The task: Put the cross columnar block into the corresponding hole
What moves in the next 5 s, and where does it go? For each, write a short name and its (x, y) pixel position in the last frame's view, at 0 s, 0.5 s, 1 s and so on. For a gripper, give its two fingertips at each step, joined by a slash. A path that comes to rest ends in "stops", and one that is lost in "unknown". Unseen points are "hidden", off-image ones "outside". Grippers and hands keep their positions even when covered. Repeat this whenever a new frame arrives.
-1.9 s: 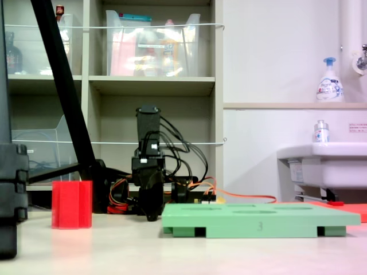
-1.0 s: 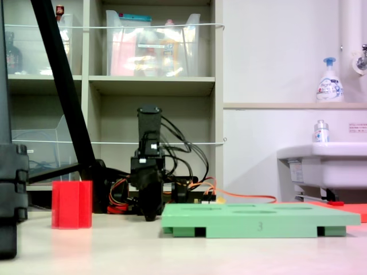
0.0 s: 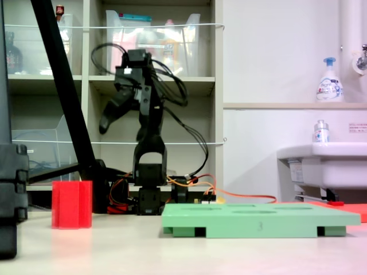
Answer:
red cross-shaped block: (72, 205) (72, 205) (72, 205) (72, 205) (73, 204) (80, 180) (143, 162) (194, 168) (207, 179) stops
black robot gripper: (102, 133)/(139, 141) (68, 138)/(119, 158) (47, 158)/(107, 183) (30, 180)/(102, 205) (42, 191)/(98, 204) (61, 168)/(107, 179) (128, 152)/(170, 159) (175, 159)/(219, 163) (187, 170)/(232, 174) (189, 172)/(234, 177) (190, 172)/(235, 177)

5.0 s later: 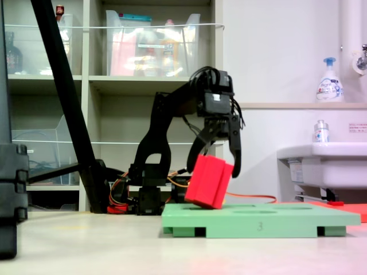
red cross-shaped block: (209, 182) (208, 183) (208, 183) (207, 188) (206, 192) (205, 196) (200, 205) stops
black robot gripper: (190, 172)/(235, 177) (189, 174)/(233, 179) (188, 174)/(232, 178) (188, 178)/(232, 184) (188, 182)/(232, 187) (184, 186)/(229, 192) (165, 190)/(221, 208) (173, 110)/(198, 118) (174, 84)/(179, 86) (163, 141)/(168, 142) (152, 197)/(156, 198)

